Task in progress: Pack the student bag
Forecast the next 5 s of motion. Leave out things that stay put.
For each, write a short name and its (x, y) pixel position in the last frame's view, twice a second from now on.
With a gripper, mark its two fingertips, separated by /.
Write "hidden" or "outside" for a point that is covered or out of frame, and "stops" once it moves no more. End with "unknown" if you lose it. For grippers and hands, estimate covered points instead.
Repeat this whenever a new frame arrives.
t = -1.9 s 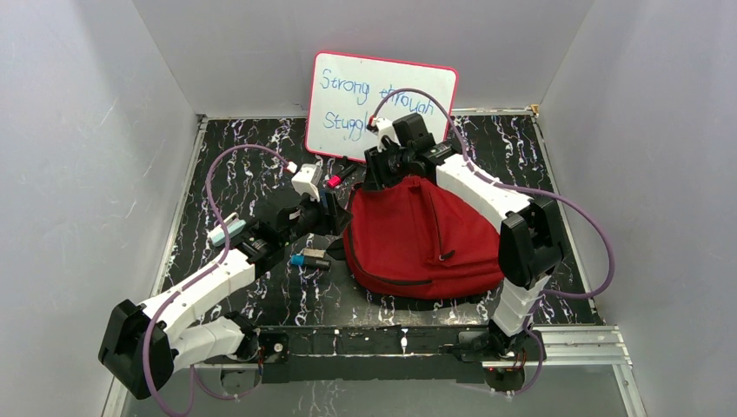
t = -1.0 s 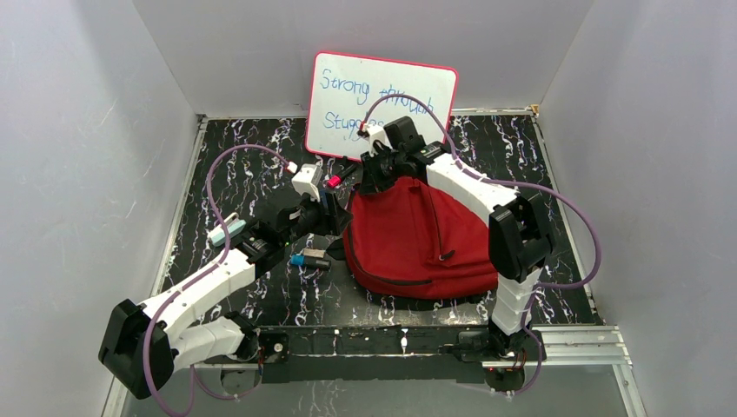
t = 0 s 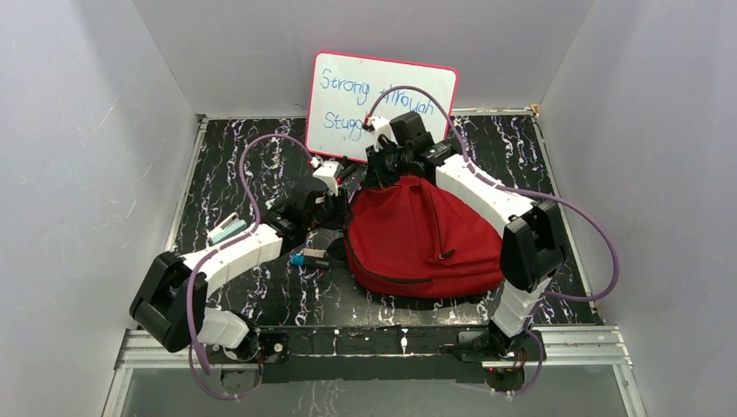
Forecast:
red backpack: (425, 237) (425, 237) (425, 237) (423, 237) (422, 237) (421, 237) (421, 237) (421, 237) (421, 237) (416, 232) (410, 227)
robot's left gripper: (341, 212)/(352, 213) (350, 198)/(357, 199) (354, 198)/(356, 198) (349, 198)/(351, 199) (348, 201)/(350, 201) (347, 202)/(349, 202) (339, 200)/(354, 204) (354, 209)/(372, 215) (333, 227)/(351, 227) (336, 205)/(338, 205) (334, 172)/(343, 172)
robot's right gripper: (365, 184)/(365, 184) (369, 188)/(369, 188) (378, 181)/(378, 181) (387, 167)/(387, 167) (410, 170)/(410, 170) (417, 177)/(417, 177) (437, 170)/(449, 167) (441, 224)/(455, 220) (434, 217)/(450, 207) (436, 226)/(447, 210) (426, 235)/(433, 220)

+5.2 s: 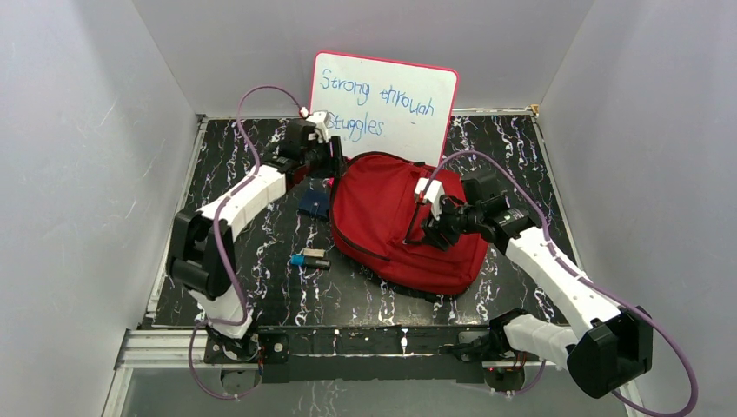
robot's left gripper: (330, 169)/(347, 169) (355, 211)/(371, 215) (352, 212)/(369, 215) (353, 211)/(369, 215) (363, 213)/(378, 220) (387, 237)/(398, 255) (389, 232)/(395, 242) (393, 234)/(394, 236) (390, 237)/(391, 239) (387, 238)/(389, 241) (372, 218)/(390, 234)
robot's right gripper: (420, 239)/(426, 225) (411, 241)/(416, 226) (405, 244)/(409, 229) (407, 240)/(407, 239) (414, 228)/(414, 228) (423, 216)/(423, 216) (427, 213)/(427, 213) (431, 196)/(431, 196) (440, 173)/(440, 173) (441, 167)/(441, 167) (449, 163)/(465, 162)

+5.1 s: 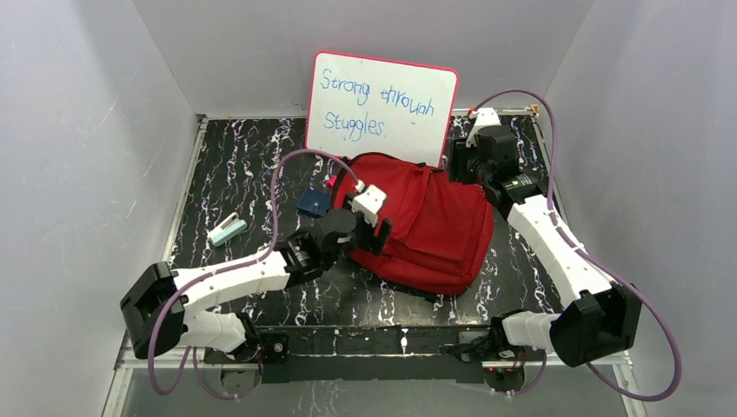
robot's left gripper: (368, 212)/(390, 228) (310, 189)/(337, 188) (322, 191)/(344, 191) (339, 192)/(341, 192) (336, 190)/(343, 190) (330, 180)/(342, 181) (328, 186)/(340, 187) (328, 188)/(340, 189) (322, 186)/(333, 187) (363, 189)/(373, 192) (399, 205)/(416, 215)
robot's right gripper: (449, 166)/(466, 165) (449, 186)/(468, 186) (447, 197)/(466, 198) (446, 203)/(463, 204) (433, 210)/(445, 214) (419, 207)/(430, 211) (407, 201)/(416, 203) (420, 200)/(421, 201) (430, 200)/(430, 200) (437, 200)/(437, 200) (453, 203)/(461, 205)

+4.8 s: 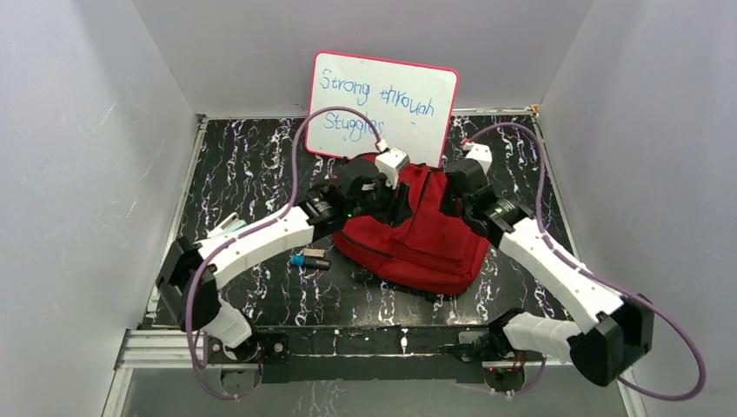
robot's left gripper: (398, 204)/(411, 211) (397, 202)/(414, 213) (383, 197)/(393, 203) (372, 202)/(382, 206) (373, 202)/(383, 206) (396, 197)/(408, 203) (422, 212)/(433, 219) (416, 208)/(431, 215) (424, 221)/(437, 228) (432, 230)/(440, 235) (433, 226)/(438, 228)

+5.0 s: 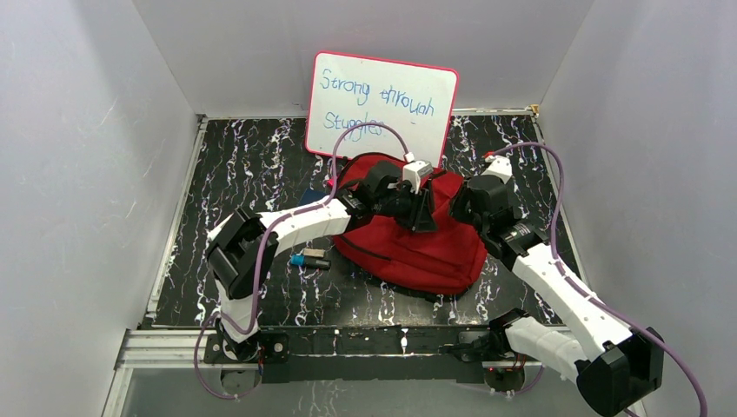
robot's left gripper: (433, 226)/(438, 229) (432, 212)/(437, 214) (432, 215)/(437, 217) (429, 216)/(435, 220) (396, 204)/(406, 209) (352, 193)/(365, 197) (343, 198)/(358, 201) (297, 218)/(318, 216) (285, 248)/(306, 237) (286, 275)/(300, 259) (294, 272)/(307, 257)
robot's right gripper: (453, 200)/(461, 202) (450, 200)/(461, 203) (439, 202)/(455, 206) (431, 197)/(449, 202) (426, 197)/(446, 203) (419, 205)/(436, 207) (433, 209)/(433, 209) (437, 201)/(437, 201) (451, 195)/(451, 195) stops

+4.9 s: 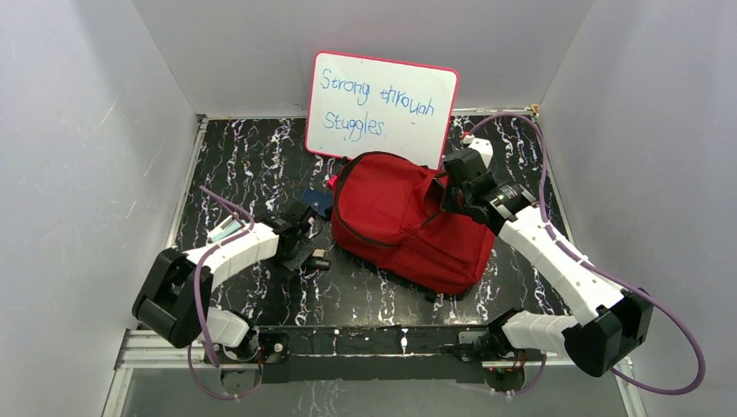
black highlighter with blue cap: (310, 262) (306, 268) (309, 231) (358, 212) (407, 192) (429, 193) hidden (436, 212) stops
robot's left gripper: (294, 271)/(306, 256) (296, 267)/(302, 260) (302, 224)/(310, 219) (368, 169)/(376, 167) (413, 174)/(419, 174) (426, 194)/(432, 193) (439, 211)/(445, 211) (418, 201)/(436, 203) (327, 208)/(345, 200) (297, 249)/(313, 232) (307, 257)/(319, 240)

